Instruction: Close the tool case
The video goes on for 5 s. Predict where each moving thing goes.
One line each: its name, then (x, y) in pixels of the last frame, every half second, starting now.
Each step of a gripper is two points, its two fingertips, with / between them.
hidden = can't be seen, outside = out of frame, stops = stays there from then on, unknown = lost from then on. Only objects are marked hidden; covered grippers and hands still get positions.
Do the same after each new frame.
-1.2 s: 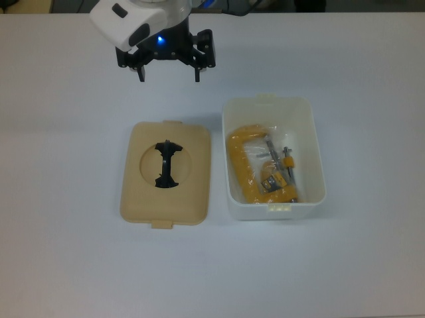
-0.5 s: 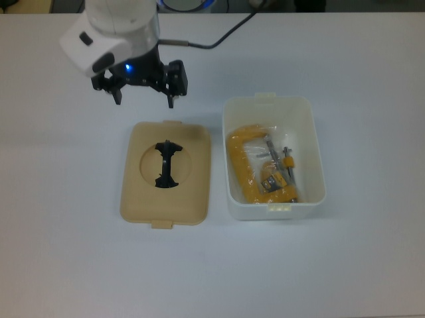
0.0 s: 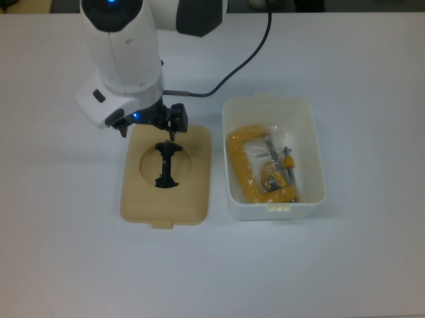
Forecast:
tan lid with black handle: (166, 174) (166, 174) (166, 174) (166, 174) (162, 170) (150, 154) (150, 139) (173, 134) (212, 132) (240, 136) (256, 143)
gripper: (128, 135)/(172, 138) (135, 148)/(177, 151) (145, 156)/(184, 159) (158, 161)/(174, 163) (163, 161)/(167, 161) (147, 134)/(152, 135) (144, 117)/(149, 118) (171, 113)/(176, 113) (205, 112)/(211, 112) (241, 113)/(247, 113) (253, 125)/(258, 125)

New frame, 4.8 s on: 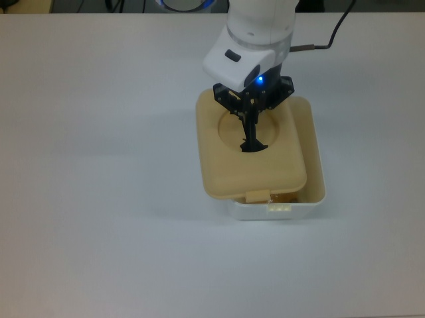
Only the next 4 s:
tan lid with black handle: (250, 142) (267, 145) (272, 144) stops
gripper: (248, 121)/(253, 120) (265, 124)/(270, 124) (274, 130)/(282, 129) (266, 132)/(300, 130) (258, 117)/(306, 114) (249, 86)/(299, 83) (225, 66)/(276, 66) (170, 66)/(220, 72) (113, 63)/(162, 74)

